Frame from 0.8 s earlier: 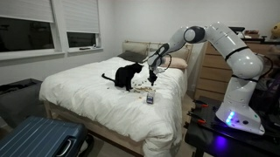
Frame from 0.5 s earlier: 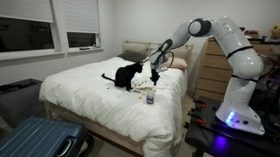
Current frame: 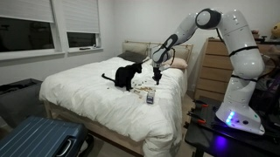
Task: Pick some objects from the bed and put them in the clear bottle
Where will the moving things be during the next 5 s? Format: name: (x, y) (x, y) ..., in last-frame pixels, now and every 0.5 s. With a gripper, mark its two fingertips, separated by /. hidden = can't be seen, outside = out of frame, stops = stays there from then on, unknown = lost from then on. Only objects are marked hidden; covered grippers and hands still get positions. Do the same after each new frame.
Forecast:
small brown food pellet: (157, 85) (156, 85) (155, 86) (154, 88) (153, 89) (152, 91) (151, 93) (151, 94) hidden hidden hidden
gripper: (158, 84)/(158, 84) (157, 85)/(157, 85) (155, 85)/(155, 85) (154, 87)/(153, 87) (154, 89)/(154, 89) (152, 91)/(152, 91) (152, 93)/(152, 93) (152, 92)/(151, 94) (151, 92)/(151, 92) (149, 85)/(149, 85) (151, 79)/(151, 80)

